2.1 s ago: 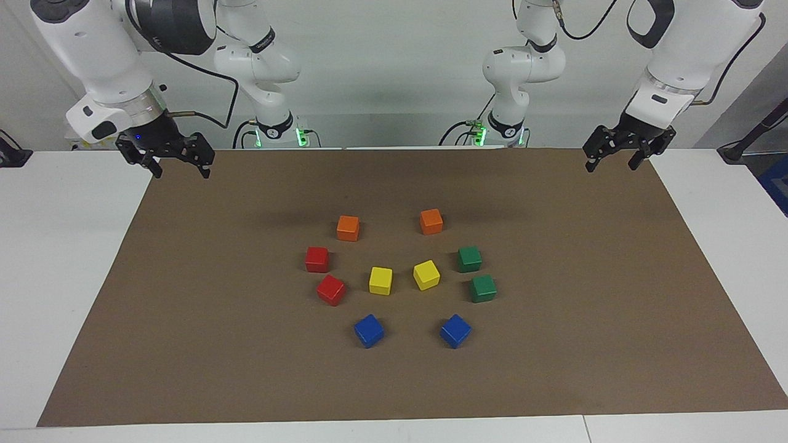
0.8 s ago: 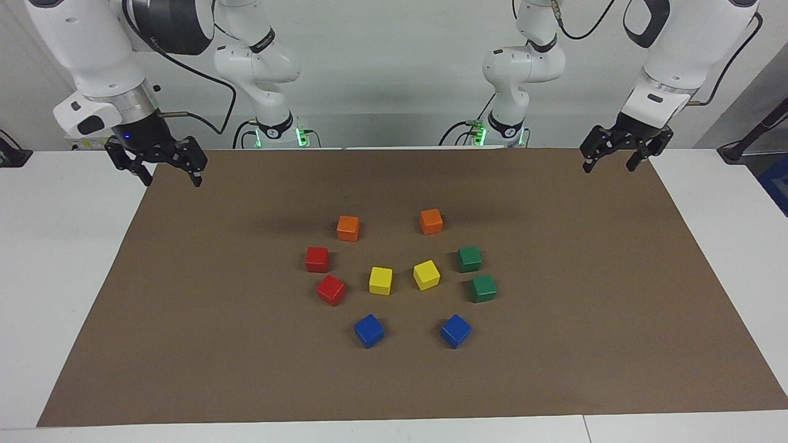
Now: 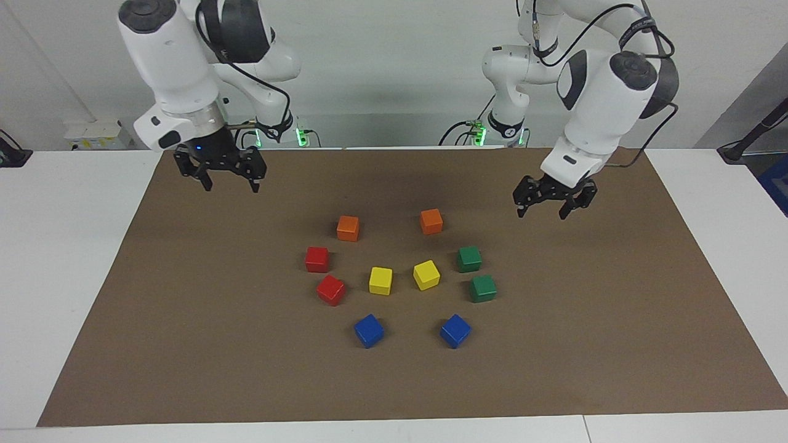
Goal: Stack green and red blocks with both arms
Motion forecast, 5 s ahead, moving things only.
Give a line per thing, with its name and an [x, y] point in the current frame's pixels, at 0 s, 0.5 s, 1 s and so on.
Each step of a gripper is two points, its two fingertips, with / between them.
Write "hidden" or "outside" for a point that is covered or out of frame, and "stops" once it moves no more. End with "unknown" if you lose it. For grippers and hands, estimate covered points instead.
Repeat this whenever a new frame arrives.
red block: [318, 260] [318, 260] [318, 260] [318, 260] [318, 260] [318, 260] [317, 260] [300, 260] [236, 262] [208, 265] [211, 269]
green block: [469, 258] [469, 258] [469, 258] [469, 258] [469, 258] [469, 258] [491, 254] [542, 245] [598, 237] [612, 232] [601, 233]
robot's left gripper: [525, 213]/[563, 215] [479, 247]/[513, 248] [463, 250]/[495, 250] [456, 258]/[488, 256] [454, 264]/[485, 262] [458, 267]/[476, 265] [465, 267]/[484, 265] [528, 251]/[547, 247] [588, 241]/[608, 240] [600, 238]/[618, 238] [589, 238]/[606, 238]
robot's right gripper: [210, 188]/[254, 189] [276, 224]/[316, 226] [283, 236]/[321, 238] [289, 241]/[324, 243] [294, 242]/[328, 243] [296, 250]/[330, 251] [300, 261]/[332, 262] [304, 263]/[323, 264] [214, 267]/[236, 265] [201, 269]/[223, 267] [203, 272]/[224, 270]

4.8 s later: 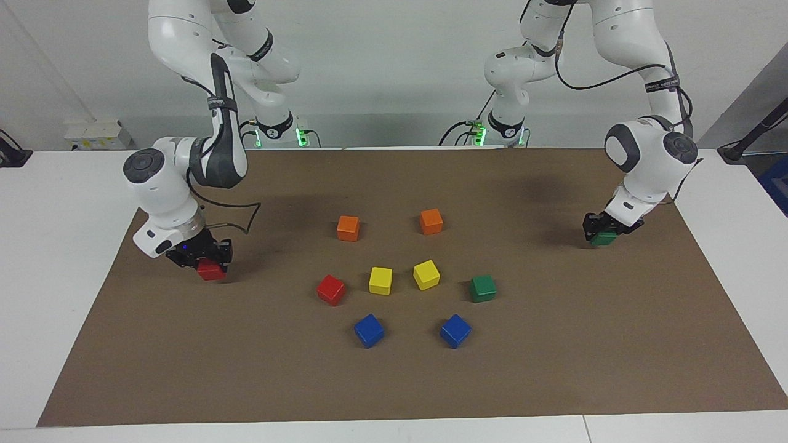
robot's left gripper: [590, 239]/[607, 239] [588, 237]/[605, 237] [585, 238]/[602, 237] [583, 238]/[605, 237] [593, 238]/[624, 237] [568, 253]/[605, 253] [502, 267]/[539, 266] [471, 283]/[506, 283] [461, 289]/[495, 287] [462, 290]/[491, 288] [470, 290]/[489, 289]
robot's right gripper: [203, 272]/[224, 270] [204, 276]/[225, 274] [206, 278]/[226, 276] [197, 276]/[232, 273] [177, 261]/[216, 258] [224, 247]/[266, 248] [286, 263]/[323, 272] [302, 272]/[336, 286] [307, 285]/[339, 300] stops

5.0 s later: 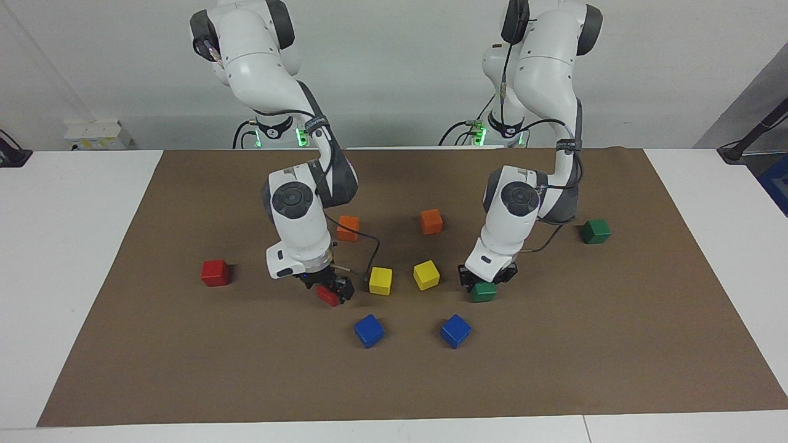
red block: [331, 290] [331, 290] [331, 290] [321, 286] [275, 264] [212, 249] [198, 255] [200, 262] [204, 263] stops
green block: [483, 288] [531, 272] [591, 251] [626, 235] [620, 228] [613, 224] [609, 223] stops
robot's left gripper: [470, 291]/[489, 289] [511, 279]/[530, 275] [576, 251]/[596, 248] [617, 234]/[636, 232] [603, 228]/[621, 227] [596, 227]/[614, 225] [592, 226]/[610, 224] [591, 225]/[609, 223] [590, 224]/[608, 223] [587, 221]/[618, 220] [614, 215]/[647, 214]
robot's right gripper: [312, 288]/[342, 301] [316, 285]/[346, 298] [319, 287]/[345, 299] [320, 287]/[338, 294] [263, 258]/[286, 260] [199, 247]/[222, 245] [190, 258]/[213, 257] [192, 265]/[214, 264] [194, 266]/[216, 265] stops

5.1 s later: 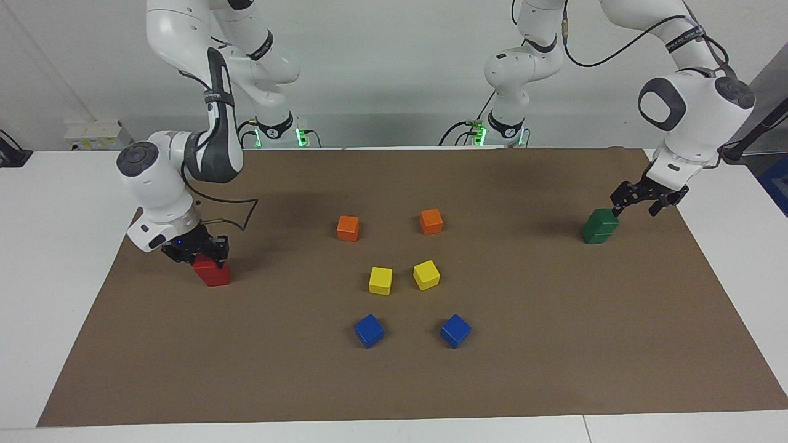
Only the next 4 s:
robot's left gripper: [618, 214]/[652, 213] [630, 209]/[667, 207] [624, 198]/[662, 196] [613, 181]/[652, 180] [606, 181]/[647, 178] stops
robot's right gripper: [199, 268]/[220, 267] [199, 268]/[220, 267] [199, 268]/[220, 267] [198, 268]/[221, 267] [190, 266]/[227, 264] [184, 262]/[222, 259] [182, 221]/[224, 218] [177, 188]/[220, 185] [165, 175]/[210, 172]

